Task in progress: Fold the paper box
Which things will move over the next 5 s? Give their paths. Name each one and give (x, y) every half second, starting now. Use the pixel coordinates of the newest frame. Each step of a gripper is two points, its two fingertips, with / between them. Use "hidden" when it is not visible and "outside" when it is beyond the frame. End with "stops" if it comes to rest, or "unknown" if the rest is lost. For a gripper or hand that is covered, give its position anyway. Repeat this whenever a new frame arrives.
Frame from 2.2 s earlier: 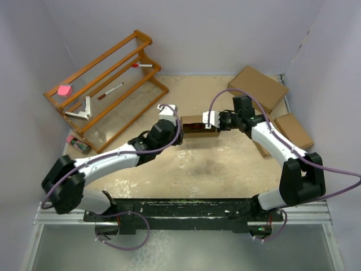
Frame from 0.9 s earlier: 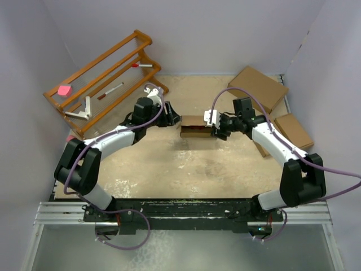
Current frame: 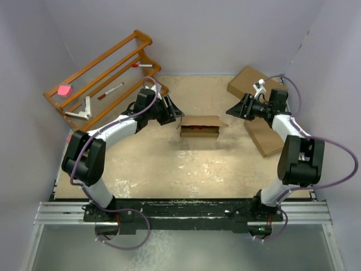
brown cardboard box: (200, 126) (200, 126) (201, 126) (202, 126) (202, 126) (202, 127) (202, 128) (201, 129) (201, 129) (201, 129) (206, 132)
robot's left gripper: (176, 119)/(184, 114) (178, 123)/(185, 117) (184, 128)/(190, 124) (184, 128)/(190, 125) (183, 128)/(189, 125) (180, 133)/(187, 130) (178, 136)/(186, 133) (177, 132)/(185, 130) (164, 120)/(178, 121) (164, 132)/(176, 131) (174, 134)/(184, 129)
robot's right gripper: (226, 112)/(233, 114) (221, 114)/(225, 120) (215, 117)/(218, 121) (215, 119)/(219, 123) (218, 118)/(224, 121) (218, 120)/(224, 123) (218, 123)/(225, 124) (218, 119)/(226, 118) (216, 118)/(222, 116) (217, 124)/(222, 125) (220, 123)/(222, 124)

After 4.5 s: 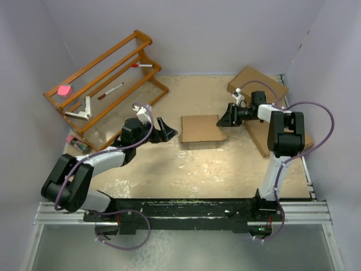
brown cardboard box: (201, 129) (207, 132) (208, 133) (208, 133) (208, 133) (208, 131) (204, 125) (199, 118) (195, 124) stops
robot's left gripper: (165, 132)/(177, 132) (175, 134)/(184, 129) (182, 139)/(190, 132) (183, 141)/(191, 132) (189, 138)/(195, 130) (190, 136)/(194, 130) (184, 129)/(186, 123) (181, 125)/(184, 116) (178, 129)/(182, 120) stops
robot's right gripper: (217, 124)/(221, 125) (220, 123)/(222, 124) (221, 123)/(222, 124) (222, 123)/(223, 124) (222, 123)/(223, 124) (222, 123)/(225, 125) (231, 107)/(238, 102) (213, 128)/(214, 106) (201, 136)/(200, 116) (197, 132)/(197, 117) (197, 130)/(197, 120)

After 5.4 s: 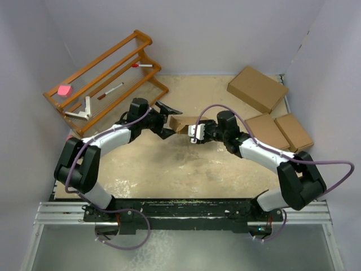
brown cardboard box: (191, 125) (194, 112) (193, 123) (192, 134) (193, 137) (193, 137) (189, 139) (180, 142) stops
robot's left gripper: (177, 130)/(181, 113) (159, 121)/(165, 108) (150, 130)/(162, 127) (155, 139)/(167, 134) (164, 136)/(177, 131) (164, 136)/(177, 131) (173, 134)/(185, 130) (171, 132)/(182, 130) (155, 120)/(169, 122) (154, 135)/(168, 136) (157, 140)/(169, 140)
robot's right gripper: (196, 132)/(196, 123) (200, 122)/(203, 114) (193, 123)/(195, 122) (190, 132)/(193, 136) (191, 131)/(200, 133) (206, 126)/(213, 122) (201, 137)/(201, 137) (189, 148)/(189, 148) (197, 161)/(195, 146) (185, 177)/(181, 166) (182, 169)/(180, 163)

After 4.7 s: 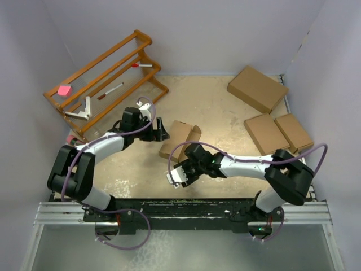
robot's left gripper: (156, 136)/(169, 137) (157, 141)/(169, 141) (158, 142)/(169, 141) (158, 143)/(169, 142) (158, 144)/(169, 143) (159, 144)/(169, 143) (160, 144)/(170, 143) (161, 144)/(171, 143) (160, 139)/(172, 139) (157, 136)/(160, 135) (162, 166)/(165, 165)
robot's right gripper: (184, 177)/(180, 168) (182, 168)/(181, 163) (185, 161)/(185, 161) (187, 159)/(187, 159) (187, 160)/(187, 160) (186, 159)/(186, 159) (186, 159)/(186, 159) (186, 157)/(186, 157) (189, 155)/(189, 149) (201, 108)/(201, 108) (188, 113)/(188, 113)

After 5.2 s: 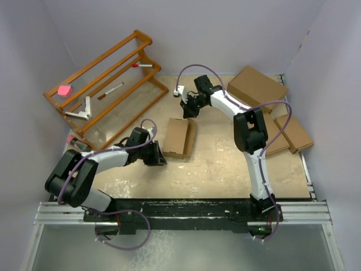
robot's left gripper: (164, 163)/(166, 163) (161, 150)/(165, 149) (170, 125)/(175, 125) (174, 115)/(181, 116) (172, 130)/(180, 140) (181, 156)/(185, 169) (181, 157)/(184, 169) (182, 157)/(185, 166) (184, 156)/(185, 160) (183, 157)/(183, 158) (182, 157)/(182, 157)
robot's right gripper: (185, 117)/(185, 117) (198, 129)/(198, 129) (203, 151)/(203, 151) (198, 154)/(198, 152) (204, 155)/(199, 135) (204, 154)/(199, 139) (197, 156)/(193, 144) (196, 152)/(193, 142) stops

